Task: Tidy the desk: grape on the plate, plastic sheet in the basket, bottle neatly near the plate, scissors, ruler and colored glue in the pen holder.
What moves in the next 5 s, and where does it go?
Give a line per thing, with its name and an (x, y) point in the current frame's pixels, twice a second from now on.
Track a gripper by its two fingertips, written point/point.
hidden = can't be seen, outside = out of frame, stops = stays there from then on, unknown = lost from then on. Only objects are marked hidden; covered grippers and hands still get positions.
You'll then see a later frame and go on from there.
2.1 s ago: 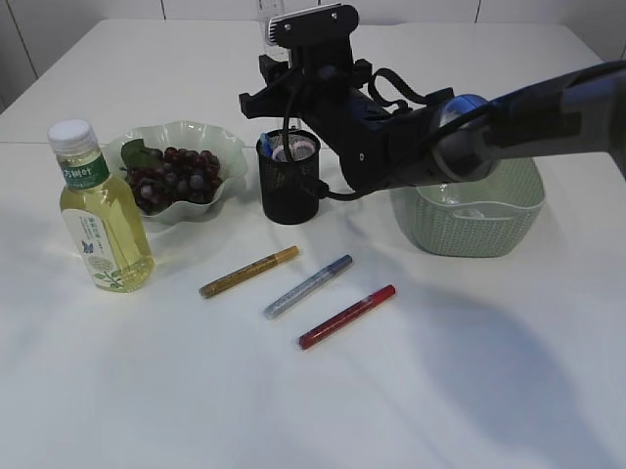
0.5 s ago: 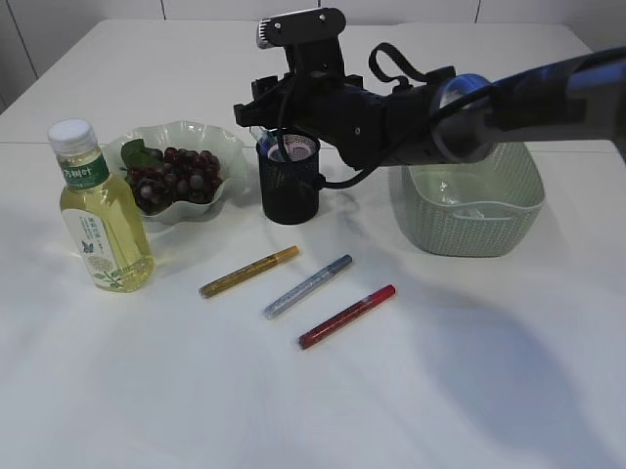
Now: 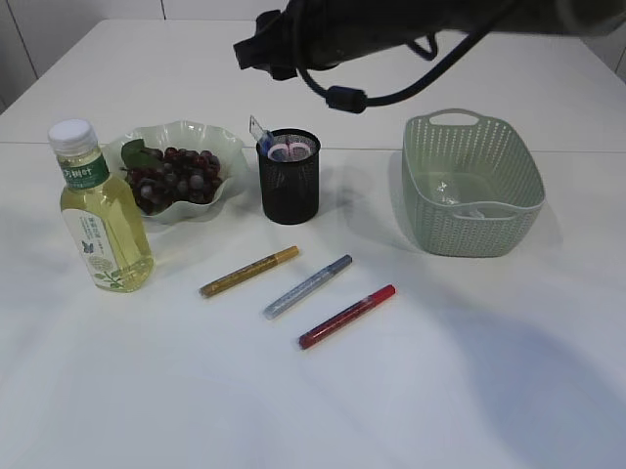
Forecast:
robot's left gripper: outside outside outside outside/(15, 65) (48, 105)/(75, 112) (140, 179)/(160, 189) (203, 214)/(218, 224) (225, 244)/(237, 255) (229, 261)/(241, 272) (233, 257)/(246, 269) (235, 264)/(250, 278)
robot's right gripper: (253, 56)/(285, 46) (336, 54)/(373, 42) (391, 148)/(431, 138) (420, 324)/(463, 314) (517, 306)/(559, 298) outside outside stops

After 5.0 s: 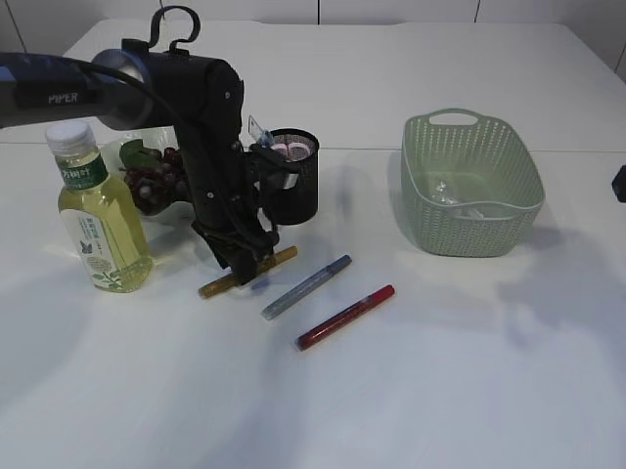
gold glitter glue pen: (249, 272) (249, 272) (249, 272) (249, 273) (256, 258) (263, 237) (289, 144) (294, 61) (275, 54) (284, 73) (286, 84)
robot's left gripper: (235, 264)/(250, 278) (235, 274)/(249, 287) (235, 276)/(244, 285) (235, 282)/(239, 285) (246, 268)/(250, 271) (252, 254)/(257, 256) (286, 159)/(291, 161) (296, 81)/(301, 82) (281, 72)/(286, 72) (292, 86)/(297, 87) (294, 98)/(299, 98)

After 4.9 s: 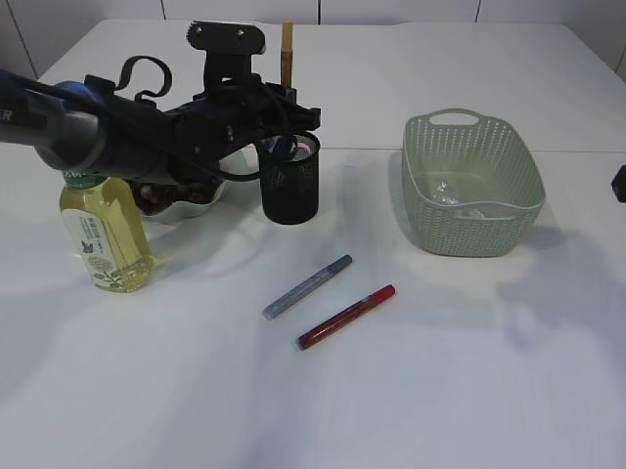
gold glitter glue pen: (286, 83) (290, 90) (295, 94) hidden hidden (292, 167) hidden hidden hidden hidden hidden
robot's left gripper: (294, 96)/(299, 97) (299, 104)/(305, 105) (303, 110)/(310, 111) (301, 110)/(316, 112) (300, 111)/(317, 114) (294, 96)/(313, 100) (267, 157)/(286, 163) (277, 235)/(292, 245) (303, 243)/(318, 252) (311, 254)/(324, 263) (312, 269)/(326, 278)

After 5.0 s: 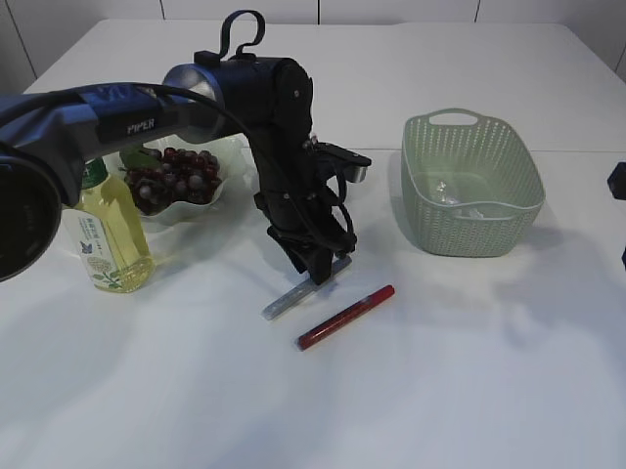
silver glitter glue pen: (308, 286) (308, 286) (308, 286) (308, 286) (308, 286) (307, 287) (303, 284) (297, 282) (284, 280) (274, 274) (270, 258)
robot's left gripper: (312, 269)/(325, 278) (316, 271)/(329, 281) (316, 272)/(329, 281) (314, 271)/(327, 281) (313, 272)/(327, 281) (315, 281)/(328, 290) (310, 280)/(318, 286) (308, 278)/(311, 280) (304, 274)/(307, 277) (278, 273)/(282, 276) (277, 256)/(281, 259)

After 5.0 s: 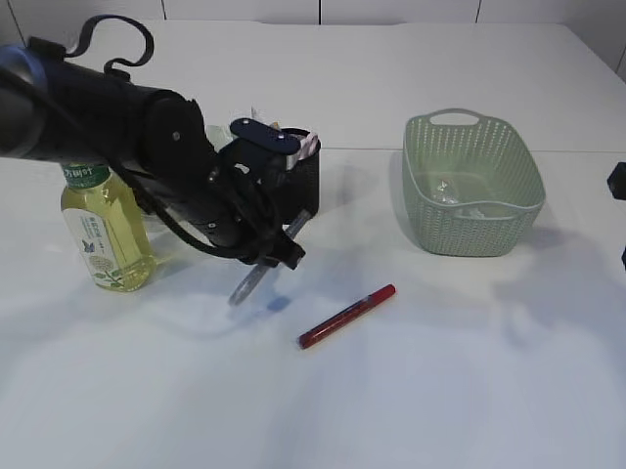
silver glitter glue pen: (270, 258) (296, 113) (278, 58) (282, 86) (284, 97) hidden (292, 171) hidden hidden hidden hidden
robot's left gripper: (277, 256)/(281, 259) (308, 100)/(313, 101) (287, 53)/(292, 54) (293, 79)/(298, 80) (292, 86)/(298, 86) (287, 98)/(304, 100) (294, 116)/(312, 120) (300, 160)/(316, 168) (331, 229)/(344, 240) (333, 294)/(345, 308) (335, 301)/(346, 315)

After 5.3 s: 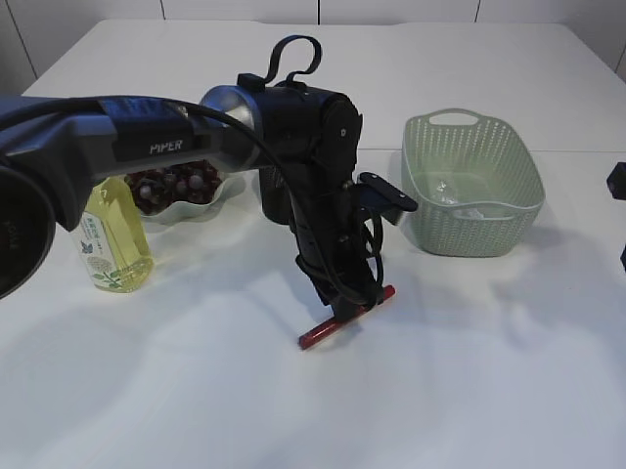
red glitter glue pen: (346, 317) (346, 317) (346, 317) (335, 309) (318, 296) (299, 281) (281, 186) (276, 101) (278, 79) (282, 85) (288, 93)
robot's left gripper: (338, 302)/(350, 316) (346, 308)/(359, 322) (346, 308)/(359, 322) (343, 312)/(355, 326) (339, 319)/(341, 321) (301, 287)/(303, 289) (283, 208)/(286, 209) (274, 83)/(277, 84) (295, 81)/(298, 81) (292, 90)/(295, 90) (295, 97)/(304, 98)

